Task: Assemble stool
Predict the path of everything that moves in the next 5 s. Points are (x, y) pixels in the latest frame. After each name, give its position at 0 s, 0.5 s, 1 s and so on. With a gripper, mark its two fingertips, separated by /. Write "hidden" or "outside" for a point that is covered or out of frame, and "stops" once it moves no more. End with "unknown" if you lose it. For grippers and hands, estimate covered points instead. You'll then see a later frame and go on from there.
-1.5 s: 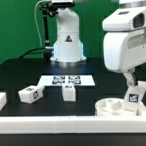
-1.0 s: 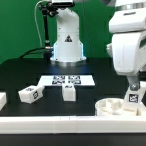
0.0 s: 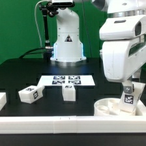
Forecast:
white stool leg: (132, 99) (131, 99) (131, 99) (130, 99) (127, 98) (126, 98) stops
gripper: (130, 91)/(134, 86) (124, 91)/(134, 87) (122, 91)/(136, 87) (122, 90)/(137, 89) (120, 89)/(135, 89) (120, 87)/(131, 90) (124, 88)/(131, 91) (127, 87)/(129, 92) (126, 85)/(131, 93) (125, 80)/(136, 87) (122, 77)/(144, 82)

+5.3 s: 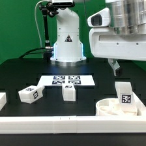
gripper: (121, 76)/outside (118, 79)/outside (119, 81)/outside (122, 83)/(143, 76) (126, 86)/(138, 78) (129, 90)/(128, 82) (132, 90)/(127, 82) (134, 84)/(129, 78) (129, 89)/(125, 81) (127, 92)/(125, 85) (126, 91)/(125, 86)

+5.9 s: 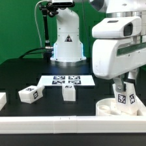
white stool leg: (126, 99) (128, 99) (129, 99) (129, 99) (130, 99) (131, 99) (133, 99) (135, 99) (134, 99) (134, 99) (133, 99)
gripper: (123, 91)/(130, 87) (122, 90)/(134, 88) (121, 89)/(136, 89) (121, 89)/(137, 89) (123, 88)/(137, 90) (126, 88)/(137, 90) (130, 87)/(137, 91) (135, 87)/(136, 91) (137, 88)/(134, 92) (138, 84)/(133, 92) (131, 70)/(133, 78)

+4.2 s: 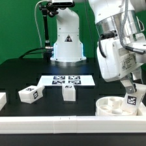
gripper: (138, 87)/(133, 92) (137, 80)/(134, 88) (132, 72)/(133, 79) (124, 72)/(131, 79) (112, 73)/(124, 77) (94, 75)/(120, 76) (90, 77)/(118, 74) (69, 85)/(96, 82) (66, 85)/(93, 83) (53, 90)/(77, 89) (47, 90)/(71, 89)

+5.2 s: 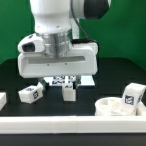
white stool leg: (69, 92) (69, 92) (69, 92) (69, 92) (69, 92) (69, 92) (69, 92) (74, 85) (81, 79) (82, 81) (88, 72)
gripper: (49, 90)/(73, 88) (53, 91)/(76, 90) (52, 92)/(75, 91) (54, 92)/(76, 92) (54, 90)/(76, 89) (55, 94)/(77, 93) (61, 95)/(74, 94) (63, 92)/(74, 92) (74, 81)/(86, 82) (75, 84)/(87, 84) (81, 73)/(94, 73)

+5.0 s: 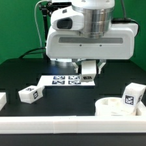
white stool leg: (133, 99) (133, 99) (133, 99) (133, 99) (133, 99) (133, 99) (133, 99) (132, 99) (131, 99) (129, 99) (128, 99)
white stool leg: (88, 72) (88, 75) (87, 78) (94, 78) (100, 80) (105, 83) (107, 86) (108, 88) (107, 90) (105, 92) (104, 92)
round white stool seat: (116, 109) (116, 109) (116, 109) (116, 109) (116, 109) (116, 109) (116, 109) (115, 109) (114, 109) (113, 109) (112, 109)
gripper: (81, 73)/(94, 73) (81, 74)/(94, 74) (79, 75)/(93, 75) (89, 74)/(103, 74) (89, 75)/(103, 75) (99, 78)/(111, 78) (104, 79)/(116, 80) (103, 83)/(115, 84) (103, 84)/(115, 85) (101, 87)/(112, 88) (100, 88)/(112, 89)

